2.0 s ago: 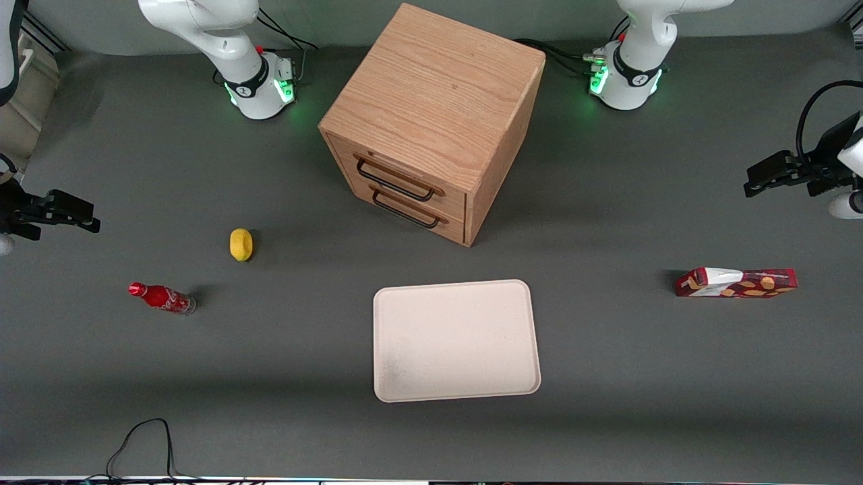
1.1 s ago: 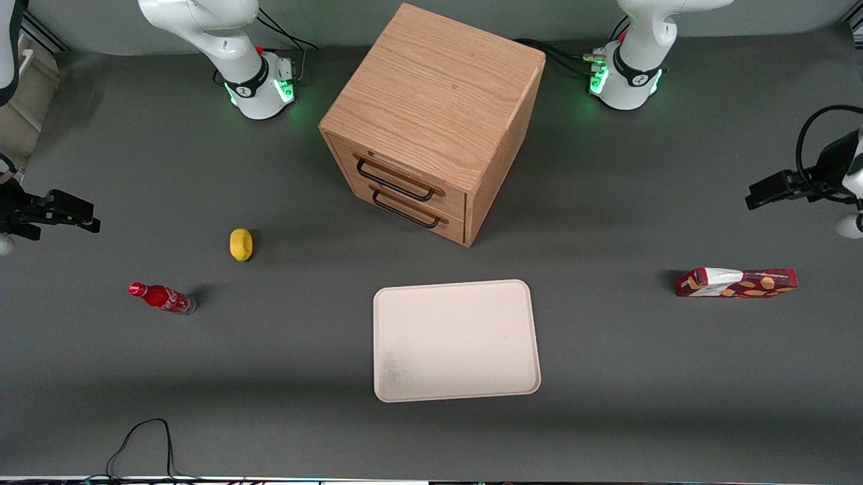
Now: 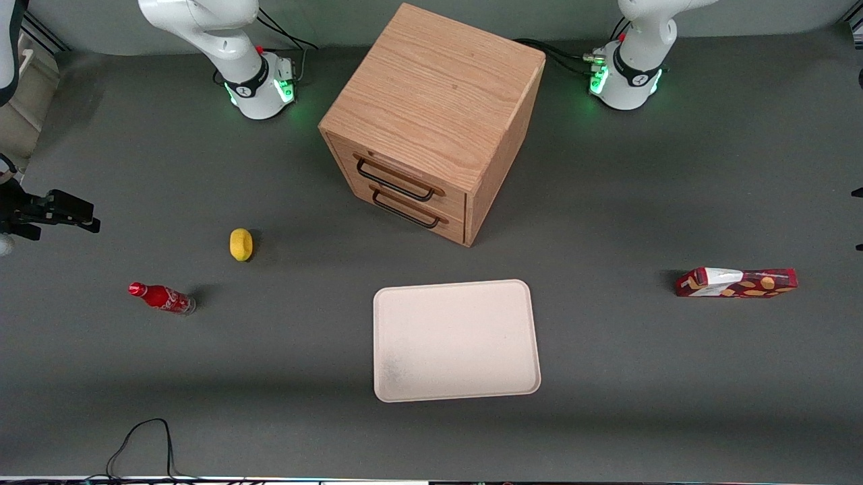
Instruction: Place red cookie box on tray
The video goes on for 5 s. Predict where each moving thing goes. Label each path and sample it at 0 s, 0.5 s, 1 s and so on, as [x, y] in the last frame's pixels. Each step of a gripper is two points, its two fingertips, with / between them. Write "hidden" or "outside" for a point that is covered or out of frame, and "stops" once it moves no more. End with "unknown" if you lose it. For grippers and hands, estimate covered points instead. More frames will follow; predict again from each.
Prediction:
red cookie box: [736, 283] [736, 283] [736, 283] [736, 283] [736, 283] [736, 283] [737, 289] [739, 292] [763, 279] [828, 250] [827, 247]
gripper: [861, 247]/[857, 197] outside/[841, 210] [805, 281]/[786, 238] [769, 301]/[755, 262] [755, 309]/[741, 272] [744, 311]/[731, 275] [738, 302]/[731, 284] [735, 292]/[735, 291] [762, 279]/[762, 278] [841, 248]/[840, 246] [851, 243]/[851, 241]

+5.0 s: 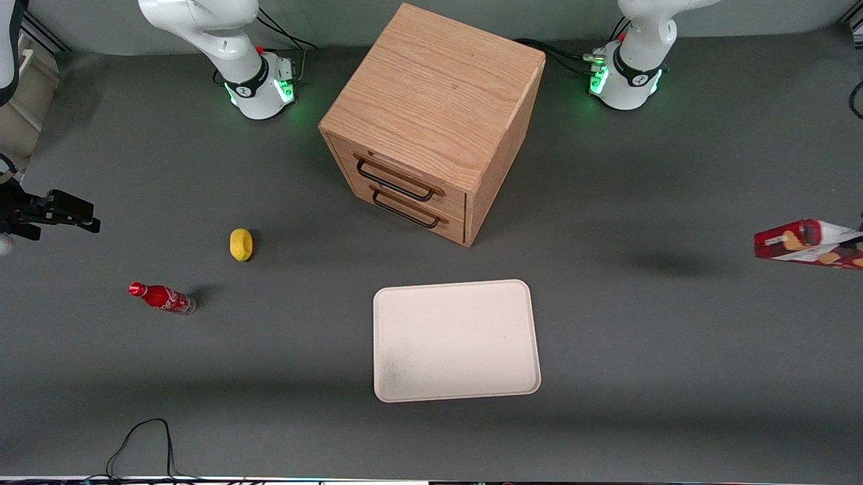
red cookie box: [827, 247] [720, 256] [630, 261] [557, 262] [532, 275] [529, 295] [527, 315] [521, 329] stops
gripper: [842, 244]/[842, 243] [703, 255]/[704, 253] [626, 254]/[627, 253] [549, 253]/[550, 252] [528, 261]/[530, 262] [535, 274]/[537, 274] [527, 309]/[528, 309] [517, 327]/[519, 327] [517, 330]/[528, 330] [511, 318]/[551, 315] [562, 247]/[614, 240]

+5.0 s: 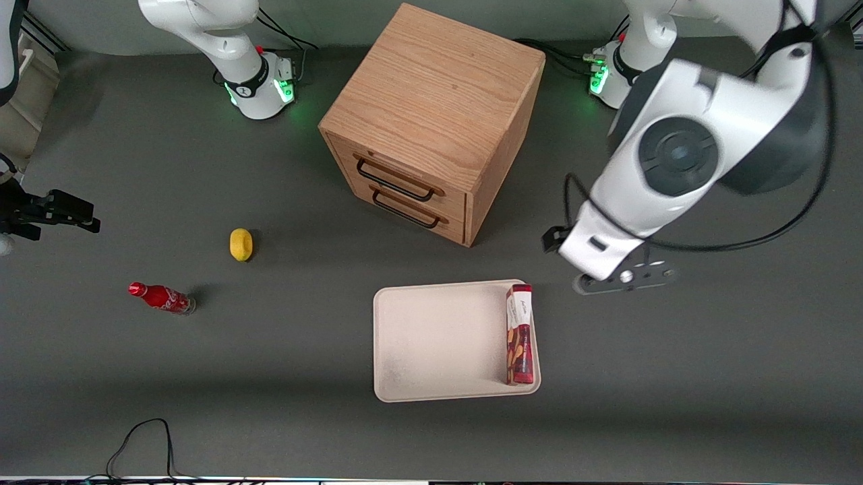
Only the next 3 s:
gripper: [557, 251]/[609, 244] [661, 222]/[718, 217] [738, 206]/[795, 205] [732, 216]/[786, 213] [739, 195]/[794, 192] [732, 193]/[789, 192] [738, 192]/[797, 193]

